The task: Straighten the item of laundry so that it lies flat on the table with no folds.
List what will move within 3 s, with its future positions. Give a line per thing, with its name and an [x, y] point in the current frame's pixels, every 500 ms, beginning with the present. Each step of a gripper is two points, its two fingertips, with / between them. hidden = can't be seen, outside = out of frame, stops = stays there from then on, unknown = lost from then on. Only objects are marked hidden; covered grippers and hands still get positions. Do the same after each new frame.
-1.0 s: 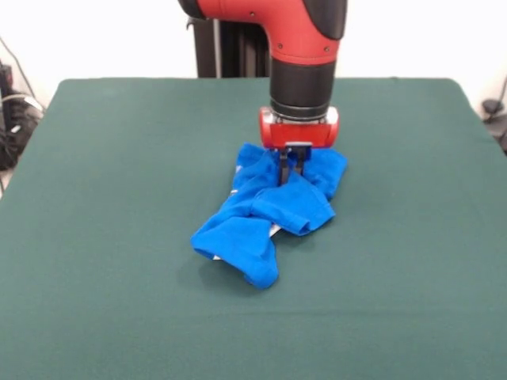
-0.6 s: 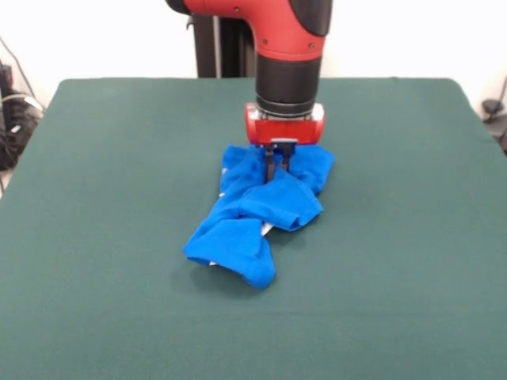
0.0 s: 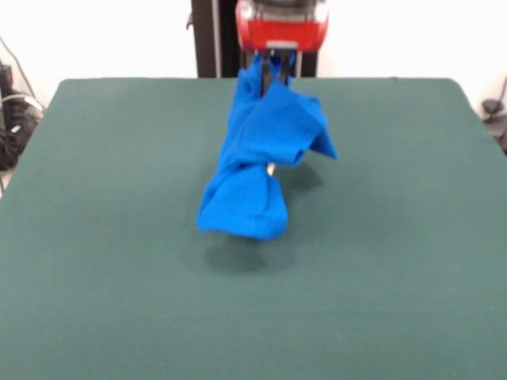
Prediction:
blue t-shirt: [262, 152] [261, 127] [281, 166] [287, 200] [287, 209] stops
gripper: [278, 98]/[277, 98] [277, 61]/[277, 61] [302, 64]/[299, 64] [317, 70]/[282, 69] [317, 84]/[283, 82] [339, 128]/[307, 129] [339, 182]/[309, 182]

